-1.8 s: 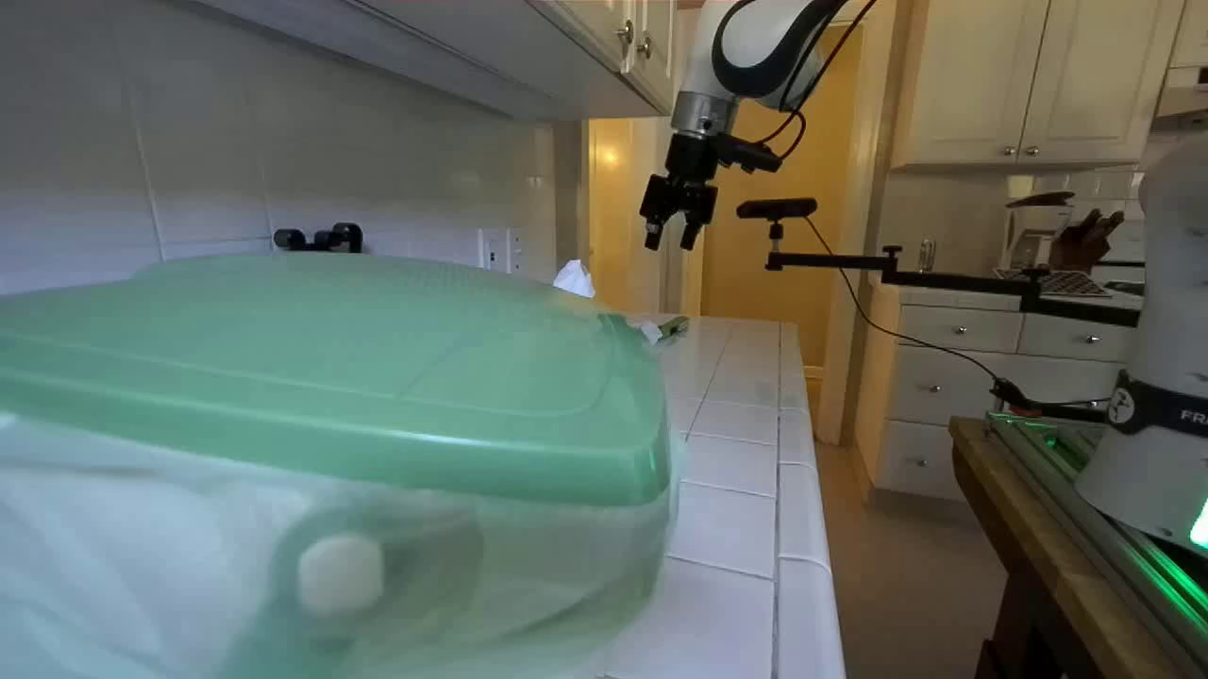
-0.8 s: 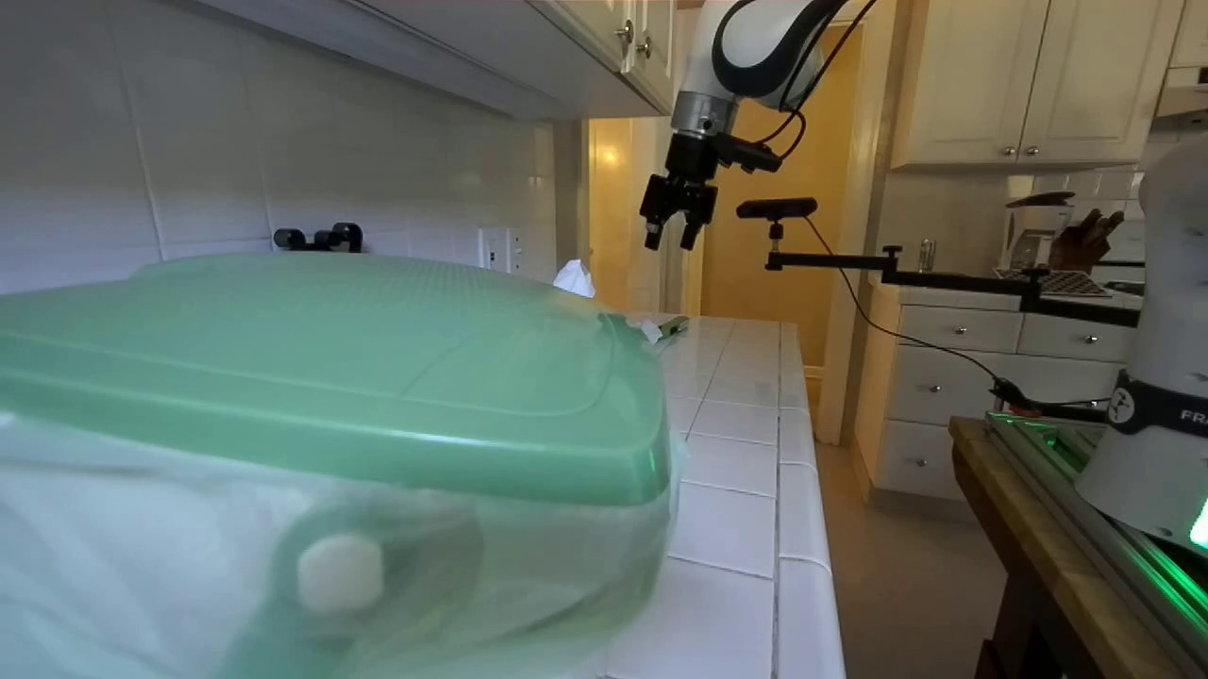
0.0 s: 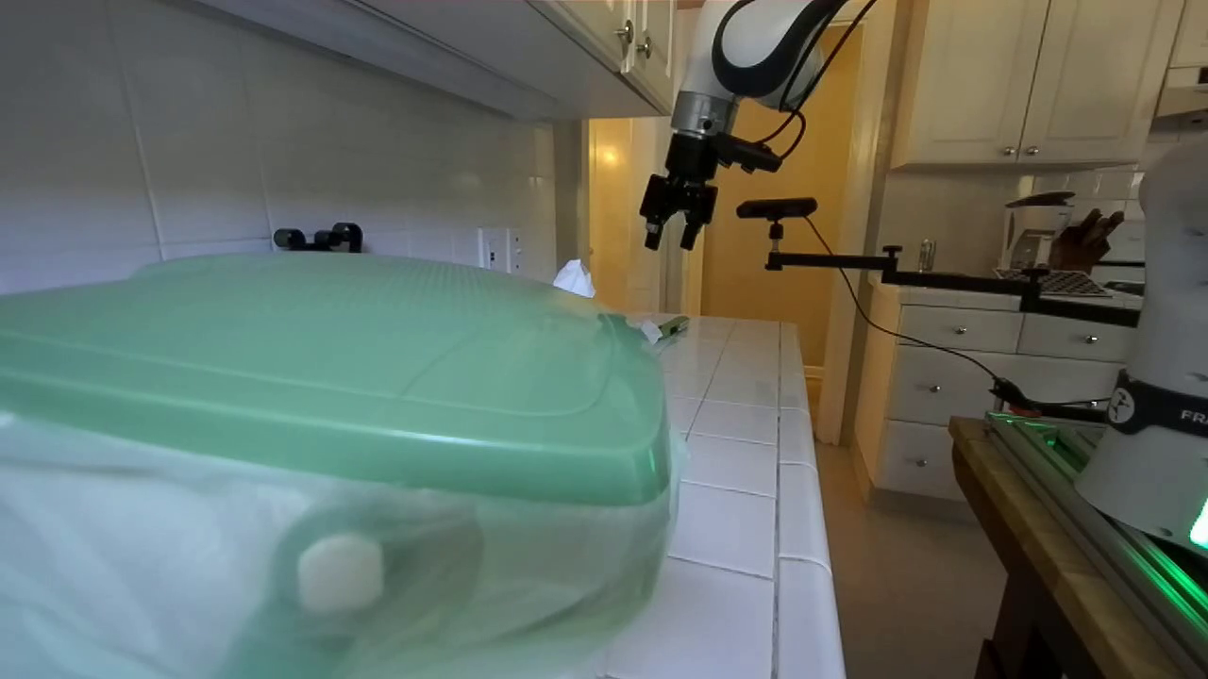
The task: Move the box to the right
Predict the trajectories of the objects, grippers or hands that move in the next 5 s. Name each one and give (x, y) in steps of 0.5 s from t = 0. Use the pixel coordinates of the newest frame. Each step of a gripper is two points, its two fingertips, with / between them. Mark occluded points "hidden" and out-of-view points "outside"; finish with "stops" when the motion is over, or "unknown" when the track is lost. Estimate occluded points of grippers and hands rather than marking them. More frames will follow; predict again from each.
gripper: (685, 248)/(654, 249) (640, 240)/(617, 243) (611, 253)/(607, 262) (606, 259)/(608, 270) (593, 270)/(604, 283) (598, 297)/(618, 318) (592, 306)/(615, 333) (584, 321)/(601, 343) stops

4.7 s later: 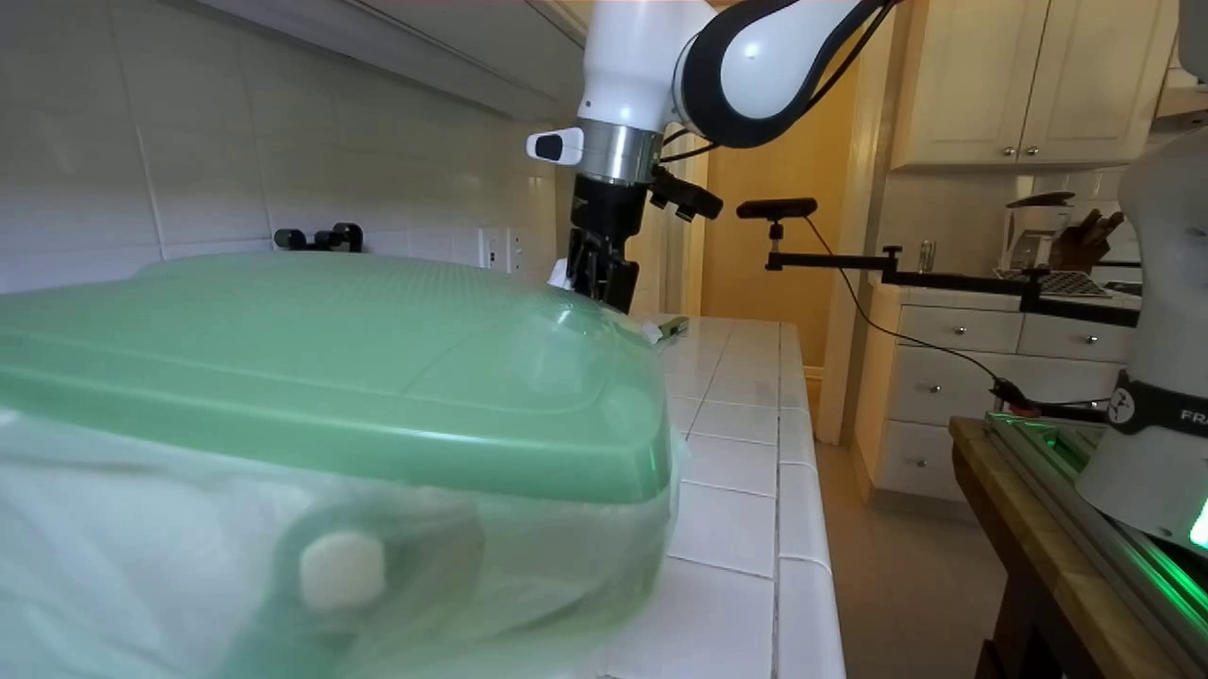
striped tissue box: (576, 349) (572, 343) (569, 338) (590, 335) (662, 340) (721, 332) (740, 306) (732, 302) (718, 314) (705, 326) (700, 330)
gripper: (579, 318)/(598, 342) (579, 328)/(597, 350) (579, 334)/(586, 344) (588, 303)/(596, 312) (663, 309)/(671, 318) (736, 296)/(738, 305) (749, 273)/(747, 279) (739, 275)/(735, 280) (719, 290)/(715, 295) (706, 293)/(701, 301) (706, 255)/(696, 270)

